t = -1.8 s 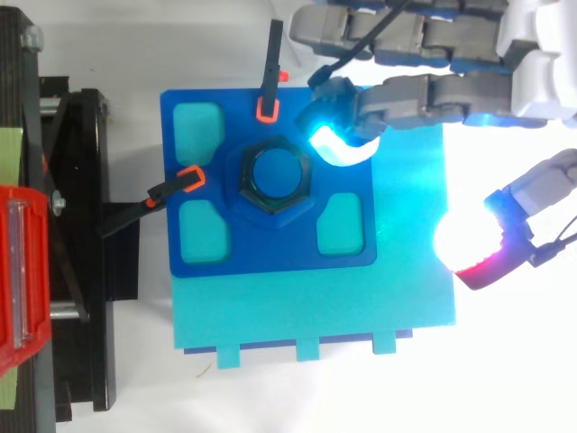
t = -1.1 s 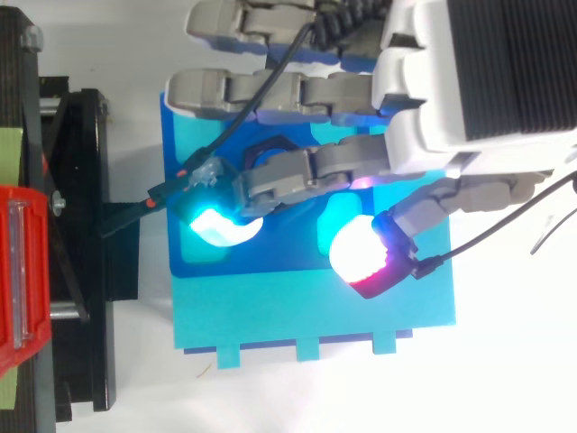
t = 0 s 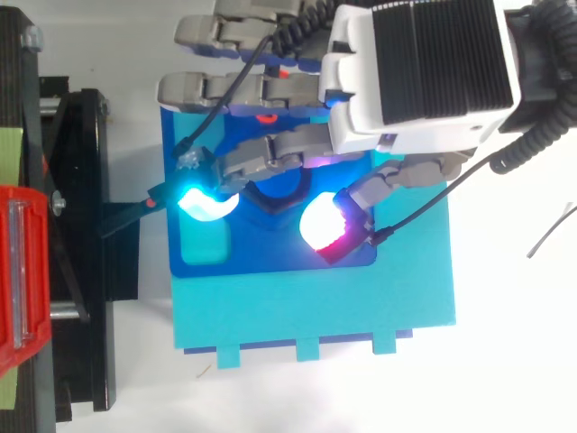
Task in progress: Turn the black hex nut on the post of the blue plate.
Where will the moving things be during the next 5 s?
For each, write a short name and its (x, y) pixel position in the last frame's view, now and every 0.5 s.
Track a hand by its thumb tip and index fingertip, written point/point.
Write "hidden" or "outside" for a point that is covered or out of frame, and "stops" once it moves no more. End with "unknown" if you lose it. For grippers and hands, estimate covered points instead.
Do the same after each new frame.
grey five-fingered robot hand: (318, 227)/(202, 205) (320, 218)/(205, 194) (322, 212)/(207, 184) (323, 210)/(210, 174) (332, 208)/(217, 163) (347, 207)/(226, 151) (362, 205)/(235, 139) (382, 206)/(259, 133) (403, 206)/(286, 128) (426, 204)/(313, 127) (438, 212)/(321, 132)

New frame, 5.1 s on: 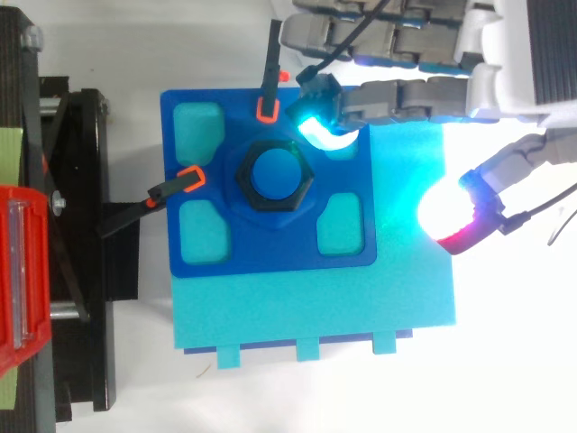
grey five-fingered robot hand: (439, 214)/(322, 134) (390, 224)/(258, 181) (354, 252)/(221, 238) (327, 259)/(202, 247) (315, 260)/(195, 243) (313, 243)/(198, 225) (313, 222)/(201, 202) (314, 215)/(204, 194) (316, 210)/(205, 187) (321, 213)/(208, 179) (326, 217)/(210, 171)

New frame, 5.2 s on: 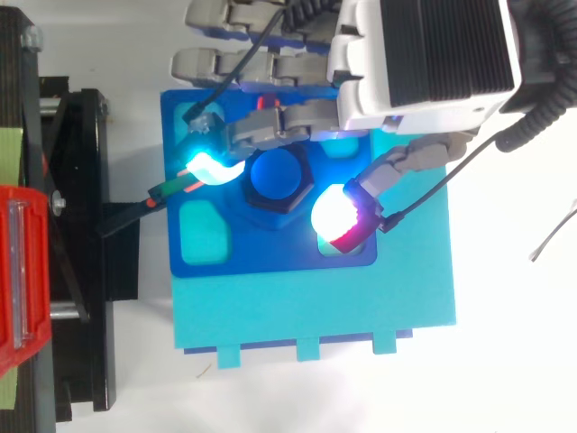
grey five-fingered robot hand: (329, 217)/(211, 170) (338, 211)/(215, 161) (352, 203)/(226, 147) (370, 195)/(244, 136) (388, 194)/(262, 133) (403, 198)/(276, 134) (417, 204)/(288, 136) (437, 207)/(312, 143) (435, 207)/(301, 144) (374, 214)/(243, 177) (327, 217)/(204, 194)

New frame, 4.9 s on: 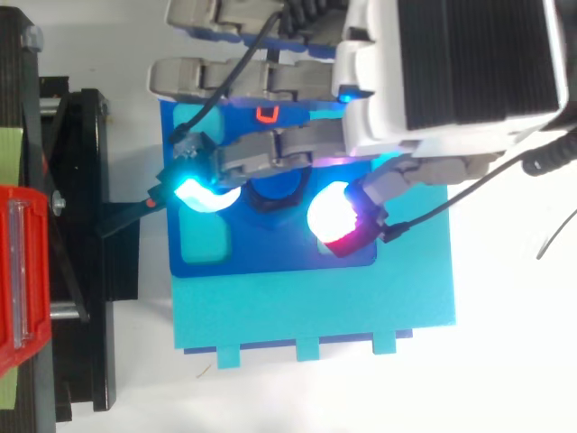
grey five-fingered robot hand: (327, 217)/(202, 196) (328, 213)/(210, 186) (326, 212)/(206, 180) (328, 210)/(207, 177) (330, 208)/(208, 174) (329, 201)/(209, 169) (327, 195)/(209, 168) (323, 196)/(208, 170) (318, 201)/(207, 173) (316, 206)/(205, 175) (316, 207)/(197, 179)

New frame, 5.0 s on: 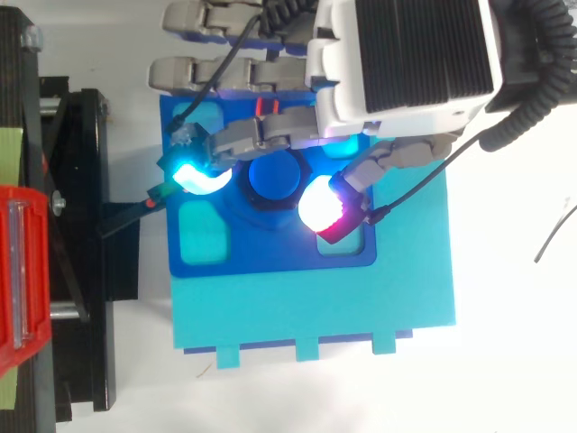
grey five-fingered robot hand: (316, 207)/(197, 179) (325, 206)/(206, 177) (331, 207)/(209, 172) (335, 207)/(212, 164) (348, 199)/(224, 147) (361, 195)/(237, 139) (373, 191)/(249, 133) (379, 183)/(253, 123) (374, 177)/(242, 114) (360, 199)/(225, 145) (342, 227)/(208, 179)

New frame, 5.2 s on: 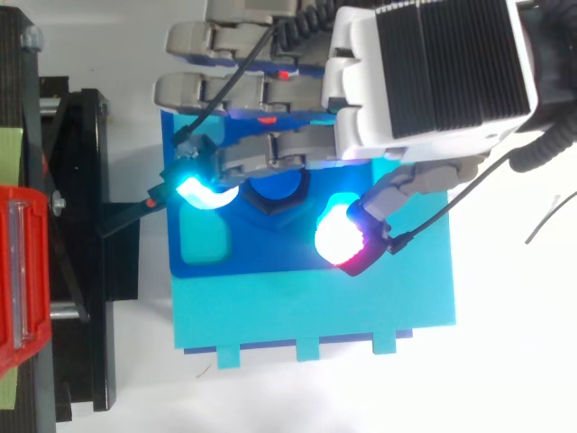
grey five-fingered robot hand: (334, 240)/(202, 193) (331, 241)/(201, 196) (331, 238)/(205, 193) (324, 235)/(203, 190) (318, 230)/(201, 187) (318, 220)/(204, 178) (322, 213)/(209, 172) (326, 211)/(212, 171) (328, 210)/(213, 171) stops

